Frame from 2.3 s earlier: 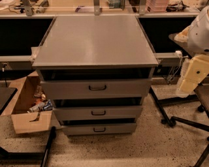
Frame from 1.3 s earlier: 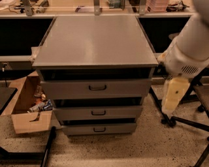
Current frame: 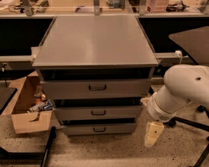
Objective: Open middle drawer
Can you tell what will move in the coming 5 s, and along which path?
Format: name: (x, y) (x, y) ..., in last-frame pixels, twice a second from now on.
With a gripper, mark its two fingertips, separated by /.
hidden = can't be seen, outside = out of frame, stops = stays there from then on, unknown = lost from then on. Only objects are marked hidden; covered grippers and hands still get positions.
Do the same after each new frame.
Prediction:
robot gripper: (141, 100)/(148, 146) (131, 105)/(140, 146) (122, 109)/(131, 147) (121, 107)/(130, 143) (120, 106)/(128, 139) (119, 104)/(127, 135) (118, 103)/(125, 131) (117, 103)/(122, 128) (117, 105)/(119, 120) (117, 106)/(118, 115) (117, 106)/(118, 114)

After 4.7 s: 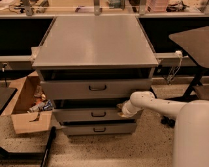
gray drawer with black handle: (98, 111) (98, 112) (98, 114) (98, 114) (98, 114) (98, 114) (98, 114) (98, 114) (98, 115) (98, 116) (98, 118)
robot gripper: (117, 106)/(118, 114) (117, 108)/(118, 115) (116, 112)/(117, 119) (116, 112)/(117, 120) (115, 111)/(118, 124) (115, 105)/(121, 129) (114, 106)/(122, 134) (114, 110)/(120, 135) (114, 114)/(119, 133) (115, 116)/(118, 130) (115, 119)/(117, 127)

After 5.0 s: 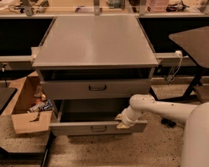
gray drawer with black handle: (98, 118) (98, 118) (98, 118) (98, 118) (98, 118) (98, 118) (98, 118) (98, 119) (98, 121) (98, 123) (98, 123)
robot gripper: (115, 119)/(117, 127) (115, 120)/(117, 128) (115, 120)/(117, 128) (115, 118)/(120, 136) (115, 113)/(124, 143) (115, 116)/(125, 146) (115, 120)/(123, 148) (115, 124)/(119, 139) (116, 128)/(118, 135) (116, 130)/(118, 137) (116, 129)/(121, 141)

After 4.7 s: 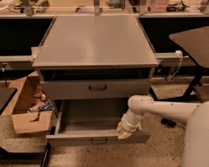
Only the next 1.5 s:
robot gripper: (117, 131)/(119, 138) (116, 127)/(122, 143) (116, 124)/(125, 148) (115, 121)/(128, 151)

